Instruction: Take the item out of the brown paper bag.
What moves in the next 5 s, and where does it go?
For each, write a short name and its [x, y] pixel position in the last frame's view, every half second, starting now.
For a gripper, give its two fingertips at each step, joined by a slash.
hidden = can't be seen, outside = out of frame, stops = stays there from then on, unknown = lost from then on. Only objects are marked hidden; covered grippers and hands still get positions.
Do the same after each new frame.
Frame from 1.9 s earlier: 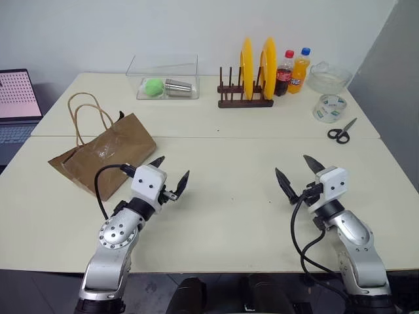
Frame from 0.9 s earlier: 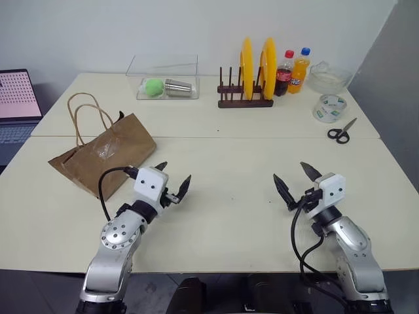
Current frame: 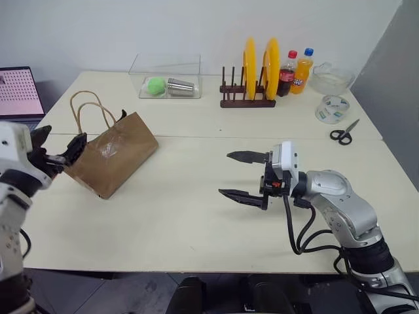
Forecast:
brown paper bag: [106, 154] [106, 154] [106, 154] [110, 150] [134, 134] [166, 134] [198, 133] [217, 133] stops
left gripper: [51, 126]/[86, 133] [68, 108]/[97, 118] [84, 100]/[96, 106] [93, 94]/[97, 97] [118, 79]/[123, 83] [159, 80]/[163, 84] [200, 81]/[203, 85] [223, 82]/[226, 88] [221, 83]/[219, 100] [209, 97]/[209, 115] [186, 123]/[194, 140]
right gripper: [218, 190]/[227, 155] [214, 180]/[223, 141] [212, 174]/[221, 134] [212, 171]/[222, 132] [215, 172]/[226, 133] [229, 180]/[243, 146] [242, 188]/[261, 159] [252, 191]/[273, 166] [250, 186]/[271, 161] [246, 178]/[265, 151] [244, 134]/[257, 112]

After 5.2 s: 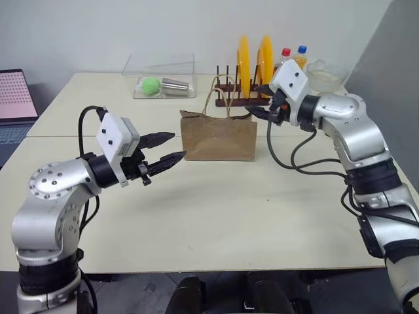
brown paper bag: [217, 135] [217, 135] [215, 144] [214, 160] [218, 175] [218, 175] [219, 173] [220, 173] stops
left gripper: [175, 134]/[187, 152] [173, 161]/[187, 175] [175, 186]/[188, 201] [178, 193]/[187, 216] [183, 179]/[189, 217] [211, 181]/[205, 215] [225, 193]/[217, 222] [230, 201]/[228, 211] [232, 202]/[230, 206] stops
right gripper: [244, 107]/[254, 89] [236, 116]/[242, 103] [233, 136]/[239, 126] [234, 162]/[239, 150] [243, 188]/[243, 170] [245, 221]/[249, 189] [248, 229]/[254, 195] [253, 241]/[255, 205] [253, 249]/[251, 212] [257, 248]/[256, 212] [246, 252]/[247, 216]

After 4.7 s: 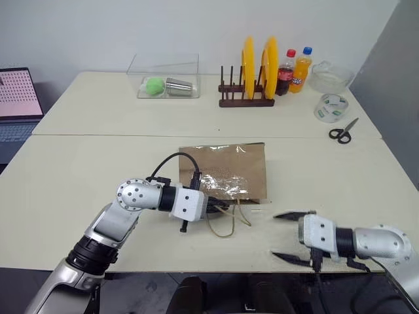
brown paper bag: [223, 174] [224, 172] [224, 172] [225, 166] [224, 162] [223, 158] [224, 158] [225, 158] [225, 160] [224, 161] [222, 158]
left gripper: [230, 204]/[229, 208] [234, 199]/[232, 203] [234, 200]/[232, 203] [234, 159]/[233, 162] [230, 138]/[229, 141] [228, 126]/[228, 130] [232, 127]/[232, 130] [237, 122]/[236, 126] stops
right gripper: [271, 253]/[273, 217] [230, 252]/[230, 215] [216, 239]/[216, 223] [217, 228]/[217, 225] [224, 222]/[225, 206] [225, 209]/[230, 179] [221, 192]/[232, 156] [217, 184]/[229, 156] [211, 177]/[219, 155] [214, 179]/[218, 155] [218, 176]/[221, 152]

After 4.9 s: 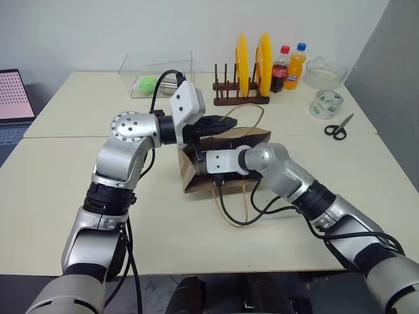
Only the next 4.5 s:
brown paper bag: [223, 160] [221, 154] [220, 150] [220, 150] [219, 150] [220, 149] [217, 144] [198, 136] [176, 127] [178, 129]
white jar with blue label: [214, 164] [228, 158] [256, 146] [290, 151] [310, 154] [312, 154] hidden hidden [318, 148] [318, 148]
left gripper: [237, 120]/[236, 124] [232, 118]/[231, 122] [229, 118]/[229, 122] [230, 118]/[230, 122] [231, 119]/[230, 123] [230, 112]/[229, 116] [203, 88]/[212, 111] [165, 106]/[183, 125] [124, 134]/[152, 142] [98, 97]/[130, 106]
right gripper: [215, 177]/[219, 154] [231, 171]/[228, 143] [258, 162]/[264, 130] [292, 165]/[300, 141] [312, 169]/[321, 145] [285, 168]/[300, 138] [253, 158]/[275, 129] [251, 156]/[277, 132] [257, 156]/[286, 137] [253, 155]/[282, 135]

